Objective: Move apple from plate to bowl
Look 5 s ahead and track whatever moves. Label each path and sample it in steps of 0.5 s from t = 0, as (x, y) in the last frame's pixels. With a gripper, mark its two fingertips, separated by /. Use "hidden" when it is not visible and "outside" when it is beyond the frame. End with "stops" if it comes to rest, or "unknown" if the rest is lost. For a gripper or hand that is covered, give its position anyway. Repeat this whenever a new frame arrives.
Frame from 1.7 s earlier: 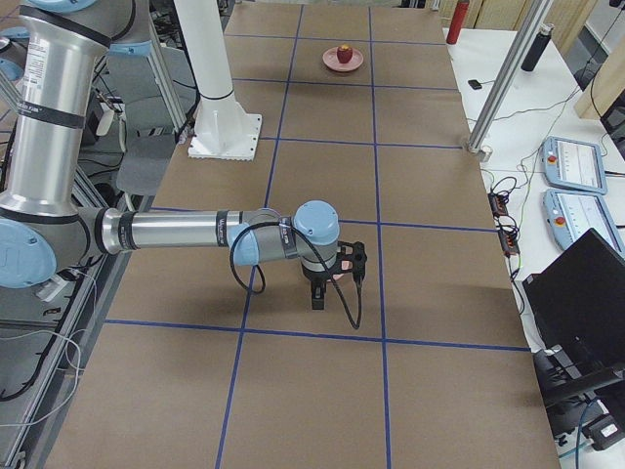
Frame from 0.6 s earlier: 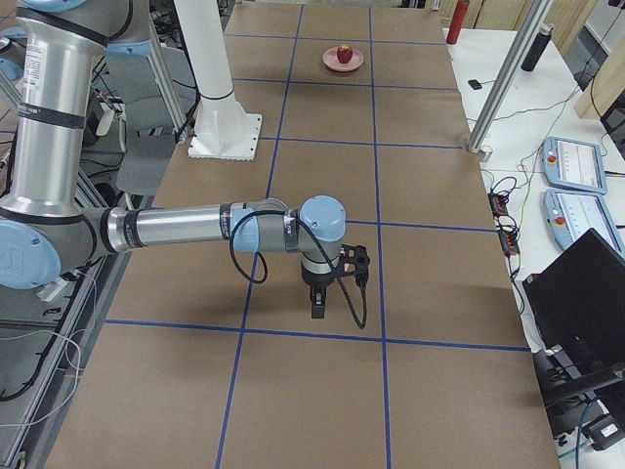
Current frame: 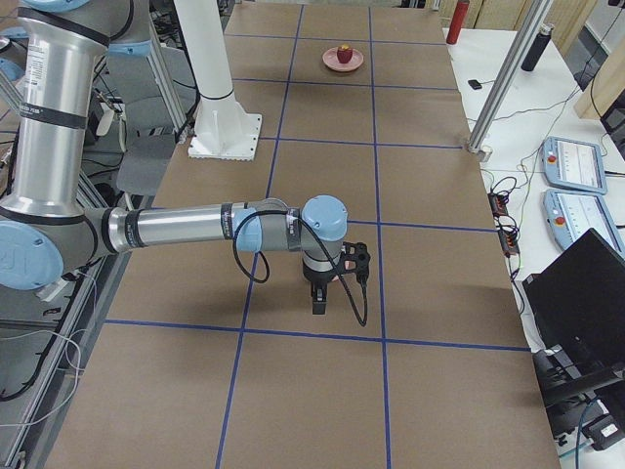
robot's right gripper: (317, 276)/(318, 308) (316, 274)/(317, 306) (316, 271)/(317, 303) (319, 266)/(320, 297) (321, 262)/(322, 291) (319, 265)/(318, 293) (329, 267)/(325, 293) (332, 269)/(327, 294) (331, 270)/(328, 285) (328, 269)/(328, 271) (342, 224)/(342, 226)

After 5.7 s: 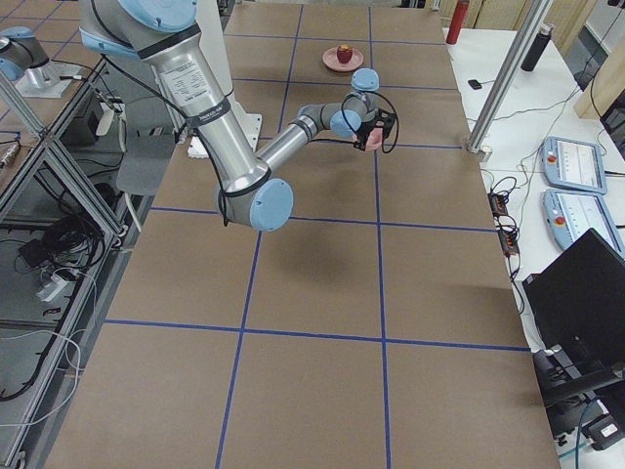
robot's left gripper: outside outside outside outside (347, 3)/(345, 11) (351, 29)/(349, 38) (351, 38)/(349, 48) (348, 45)/(345, 54) (347, 48)/(344, 57) (347, 49)/(344, 57) (352, 42)/(351, 49)
robot's right gripper: (362, 149)/(362, 150) (370, 145)/(370, 145) (365, 144)/(364, 147) (368, 131)/(361, 144) (369, 139)/(359, 159) (352, 193)/(346, 219) (338, 225)/(334, 252) stops

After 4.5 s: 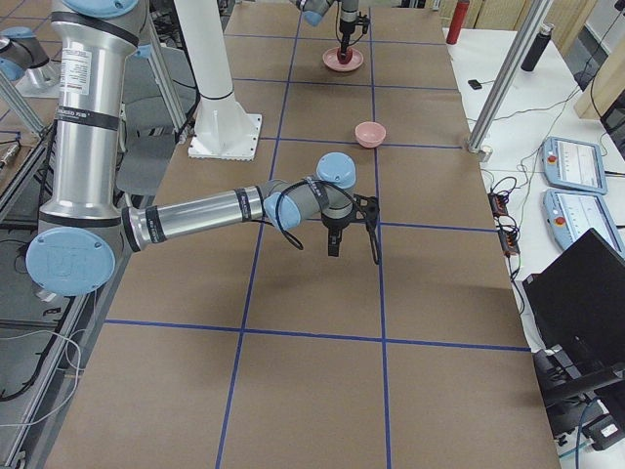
red apple: (344, 54) (349, 50) (355, 57) (363, 90) (370, 121) (371, 125) (371, 129) stops
robot's left gripper: (347, 50)/(344, 58) (352, 42)/(351, 49) (351, 65)/(353, 74) (363, 97)/(367, 107) (369, 116)/(373, 126) (368, 119)/(372, 130) (371, 122)/(374, 132) (371, 122)/(375, 132) (371, 120)/(375, 132) (362, 103)/(365, 114) (353, 60)/(352, 70)

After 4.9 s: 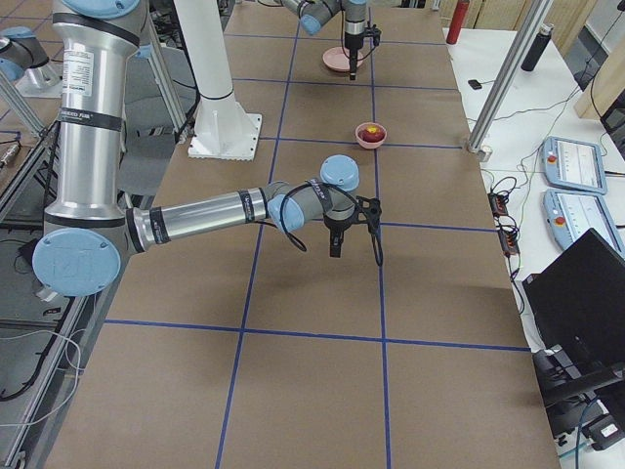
robot's left gripper: (354, 70)/(354, 80) (355, 22)/(350, 32) (357, 6)/(351, 16) (357, 4)/(351, 14) (354, 6)/(350, 15) (354, 5)/(350, 13) (355, 2)/(352, 10) stops
robot's right gripper: (339, 225)/(336, 253) (340, 231)/(337, 259) (342, 241)/(340, 270) (338, 251)/(339, 282) (337, 253)/(338, 284) (332, 252)/(334, 282) (329, 254)/(331, 283) (331, 252)/(333, 282) (332, 252)/(334, 282) (333, 254)/(334, 283) (333, 261)/(335, 290)

